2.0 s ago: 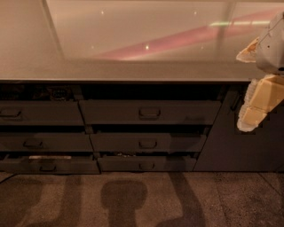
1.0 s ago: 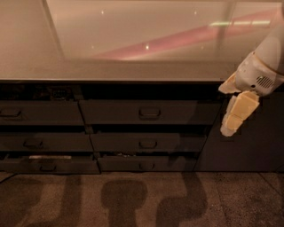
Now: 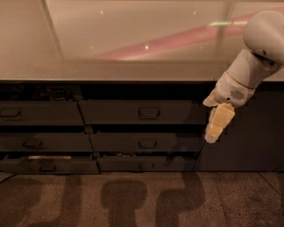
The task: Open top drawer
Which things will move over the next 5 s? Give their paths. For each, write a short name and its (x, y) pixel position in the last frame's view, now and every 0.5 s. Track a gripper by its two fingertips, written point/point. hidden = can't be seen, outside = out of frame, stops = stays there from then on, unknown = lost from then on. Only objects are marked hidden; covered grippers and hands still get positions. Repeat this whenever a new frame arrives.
robot gripper: (204, 103)/(210, 141) (210, 105)/(220, 160) (209, 117)/(222, 182) (208, 115)/(220, 176) (207, 108)/(215, 162) (206, 102)/(211, 151) (205, 104)/(212, 157) (205, 110)/(217, 168) (205, 117)/(221, 180) (209, 107)/(222, 164) (213, 98)/(224, 149)

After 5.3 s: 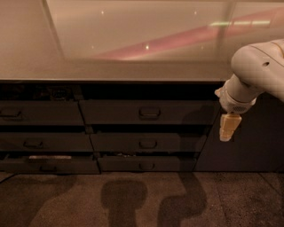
robot gripper: (216, 92)/(225, 139) (219, 94)/(230, 141) (219, 93)/(232, 141) (220, 93)/(234, 142) (228, 97)/(240, 147) (230, 99)/(239, 147) (232, 99)/(239, 145) (222, 99)/(229, 140) (219, 99)/(226, 138) (215, 100)/(224, 140) (205, 101)/(220, 141)

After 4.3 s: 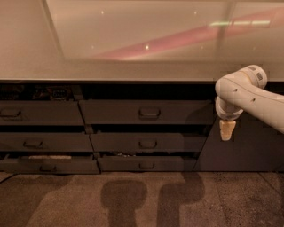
robot gripper: (218, 99)/(225, 139) (208, 100)/(221, 141) (203, 100)/(218, 139) (201, 99)/(215, 135) (203, 98)/(214, 131) (203, 98)/(209, 122) (203, 99)/(207, 117) (204, 99)/(207, 115) (205, 99)/(208, 115) (208, 100)/(210, 113) (208, 101)/(210, 113)

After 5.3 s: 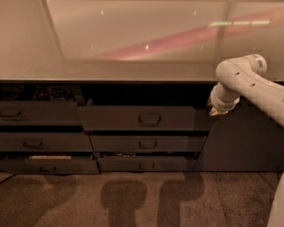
grey drawer with metal handle: (150, 110) (150, 111) (150, 112) (150, 112) (150, 113) (150, 113) (150, 114) stops
robot gripper: (208, 104)/(210, 114) (209, 105)/(211, 116) (209, 106)/(212, 117) (209, 107)/(212, 117) (209, 108)/(213, 118) (210, 110)/(213, 120) (211, 111)/(214, 121) (211, 112)/(214, 121) (211, 113)/(214, 122) (212, 113)/(215, 123) (212, 114)/(215, 125)

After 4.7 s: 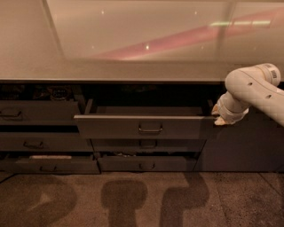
robot gripper: (212, 113)/(215, 124) (212, 115)/(215, 125) (212, 116)/(216, 127) (213, 117)/(217, 128) (214, 119)/(218, 130) (215, 120)/(219, 130) (215, 120)/(219, 129) (217, 120)/(220, 126) (219, 115)/(221, 119) (220, 111)/(222, 115) (220, 112)/(221, 116)

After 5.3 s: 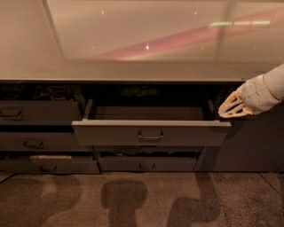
robot gripper: (219, 112)/(220, 116) (215, 116)/(217, 120) (214, 114)/(216, 119) (215, 110)/(217, 114) (216, 103)/(218, 108) (217, 106)/(219, 110) (217, 113)/(220, 117) (215, 117)/(218, 121) (210, 117)/(213, 121) (199, 118)/(202, 121) (194, 118)/(197, 121)

